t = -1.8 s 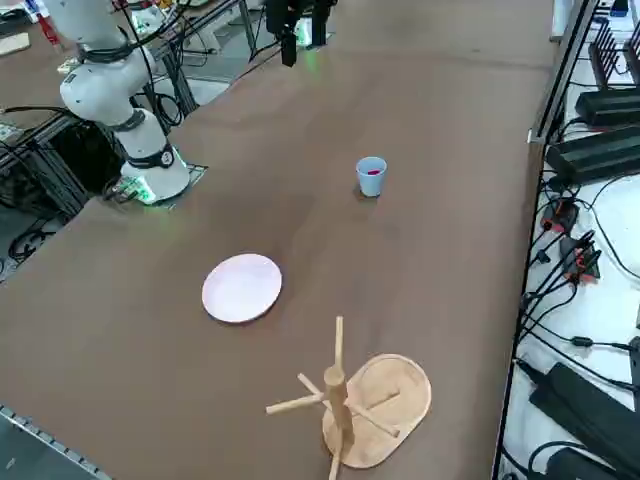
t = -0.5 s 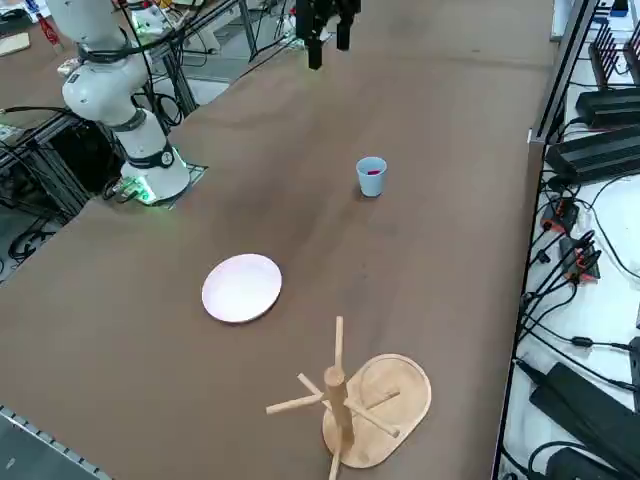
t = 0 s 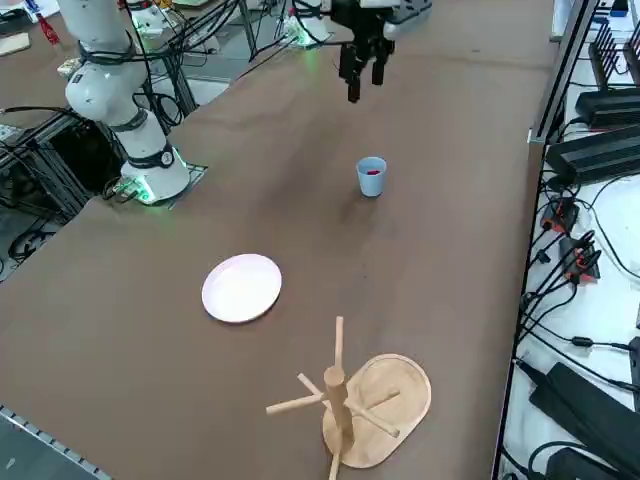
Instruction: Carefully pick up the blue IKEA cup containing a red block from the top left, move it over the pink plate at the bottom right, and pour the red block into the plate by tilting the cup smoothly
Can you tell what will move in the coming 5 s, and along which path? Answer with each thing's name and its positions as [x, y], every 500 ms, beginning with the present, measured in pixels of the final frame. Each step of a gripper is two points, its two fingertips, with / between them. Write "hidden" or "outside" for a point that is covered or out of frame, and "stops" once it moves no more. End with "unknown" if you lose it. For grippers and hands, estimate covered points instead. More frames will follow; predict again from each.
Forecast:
gripper: [354, 102]/[378, 85] [376, 130]/[399, 113] [380, 141]/[403, 124] [379, 154]/[399, 136] [377, 159]/[395, 140] [375, 162]/[389, 143] [373, 161]/[387, 142] [370, 163]/[385, 145] [370, 166]/[384, 148] [370, 171]/[383, 154] [372, 172]/[380, 163]

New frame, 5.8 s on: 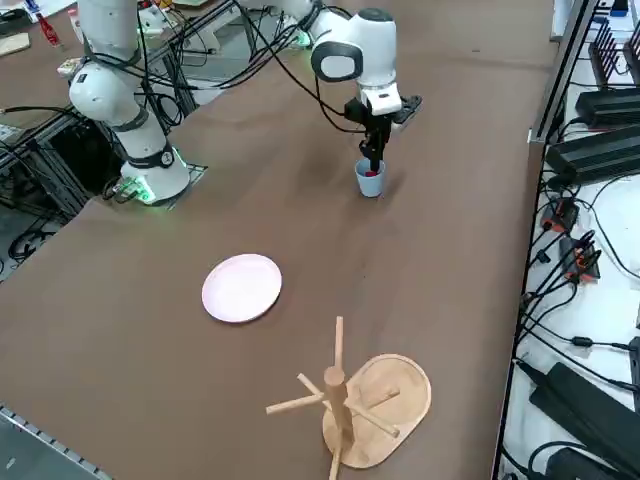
blue plastic cup: [370, 177] [349, 180] [327, 184] [306, 189] [287, 201] [268, 212] [257, 217] [253, 216] stops
red block: [371, 180] [350, 183] [328, 187] [307, 192] [289, 203] [271, 214] [259, 218] [254, 217] hidden hidden [251, 223]
gripper: [376, 168]/[377, 167] [365, 165]/[365, 165] [345, 162]/[345, 162] [311, 182]/[312, 182] [283, 195]/[284, 194] [268, 204]/[269, 204] [267, 200]/[268, 199] [257, 203]/[258, 202] [252, 209]/[253, 208] stops

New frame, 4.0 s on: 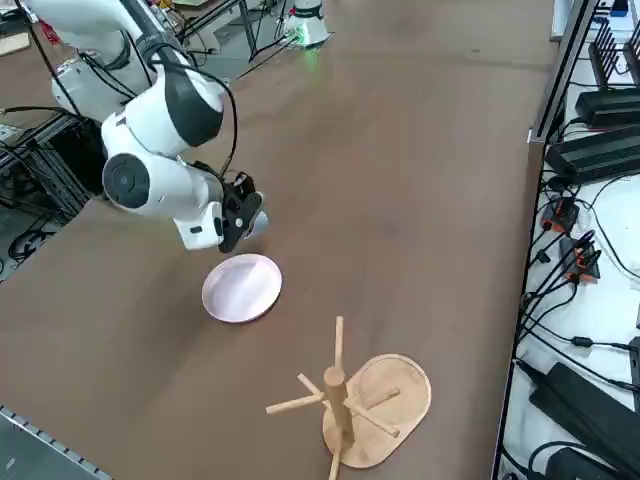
red block: hidden hidden [251, 223] [251, 226] [250, 231] [247, 229] [244, 227] [243, 231] [241, 232] stops
gripper: [252, 209]/[253, 208] [253, 204]/[254, 203] [252, 205]/[252, 204] [248, 210]/[248, 209] [248, 217]/[248, 216] [245, 212]/[245, 211] [238, 213]/[238, 212] [237, 217]/[237, 217] [238, 218]/[238, 217] [236, 217]/[235, 217] [230, 217]/[229, 216]

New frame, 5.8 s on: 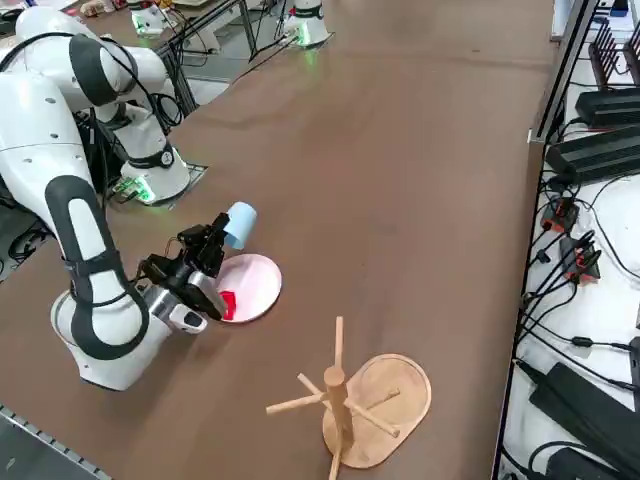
blue plastic cup: [238, 225] [245, 230] [262, 224] [289, 208] [312, 198] [332, 185] [341, 164] [350, 144] [356, 147] [357, 155] [356, 165]
gripper: [228, 219]/[227, 218] [229, 221]/[229, 220] [253, 222]/[253, 221] [289, 194]/[289, 193] [323, 181]/[323, 180] [339, 177]/[339, 176] [349, 156]/[349, 155] [362, 134]/[363, 133] [368, 136]/[369, 136] [368, 162]/[369, 162] [368, 170]/[368, 170]

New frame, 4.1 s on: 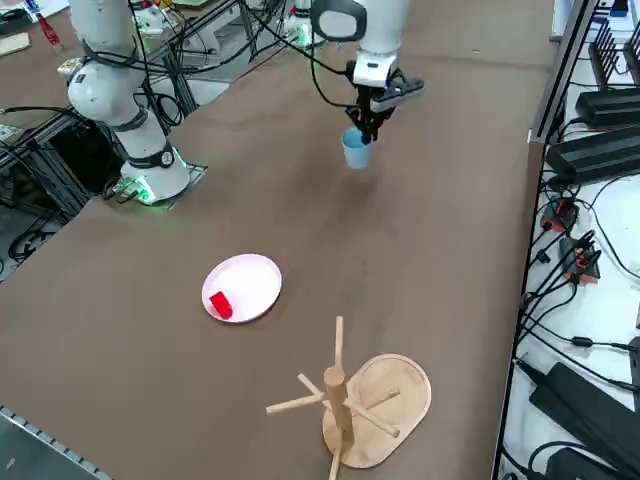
blue plastic cup: [357, 148] [357, 158] [356, 168] [356, 178] stops
gripper: [369, 142]/[370, 142] [368, 166]/[369, 166] [368, 171]/[369, 171] [368, 174]/[368, 173] [367, 176]/[368, 175] [363, 178]/[374, 175] [368, 171]/[389, 166] [383, 136]/[413, 126] [378, 133]/[405, 114] [329, 101]/[358, 81] [300, 76]/[331, 55]

